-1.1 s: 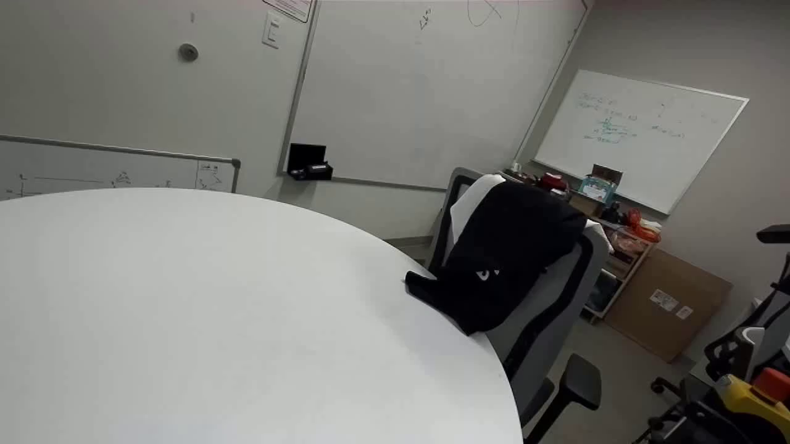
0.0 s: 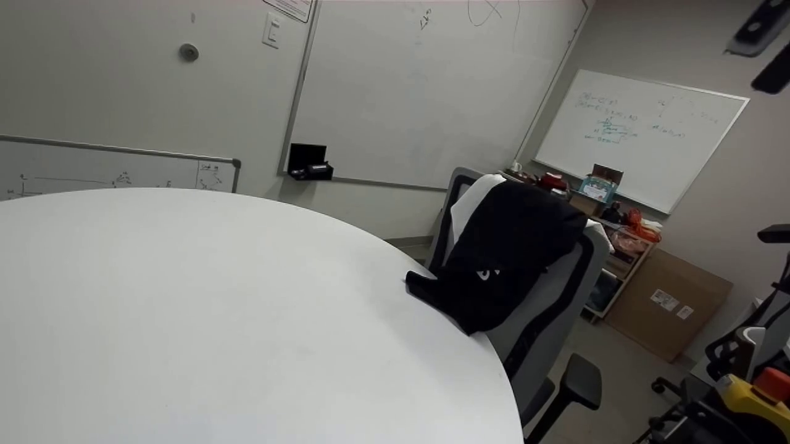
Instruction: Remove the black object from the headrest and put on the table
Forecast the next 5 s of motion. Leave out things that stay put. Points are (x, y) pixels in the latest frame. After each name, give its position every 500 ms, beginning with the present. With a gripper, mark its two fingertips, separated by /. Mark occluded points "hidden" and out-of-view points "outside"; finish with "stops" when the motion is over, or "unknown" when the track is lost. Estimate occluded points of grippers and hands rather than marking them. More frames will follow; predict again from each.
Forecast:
black shirt with white lettering: (501, 255) (501, 255) (501, 255) (501, 255) (501, 255) (501, 255) (501, 255) (500, 255) (500, 257) (519, 261) (561, 243)
robot gripper: (734, 51)/(760, 88) (611, 100)/(657, 129) (574, 152)/(627, 174) (565, 184)/(620, 204) (556, 194)/(606, 216) (545, 207)/(593, 228) (536, 216)/(581, 234) (538, 222)/(566, 234) (548, 223)/(554, 227) (565, 195)/(572, 198) (593, 140)/(599, 142)

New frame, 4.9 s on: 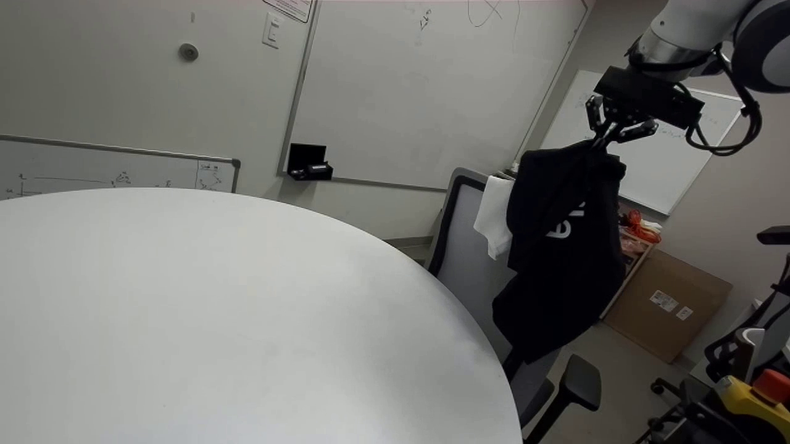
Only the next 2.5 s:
black shirt with white lettering: (562, 249) (556, 202) (551, 156) (528, 152) (492, 177) (457, 202)
robot gripper: (592, 147)/(599, 149) (598, 96)/(604, 99) (603, 45)/(609, 49) outside outside outside

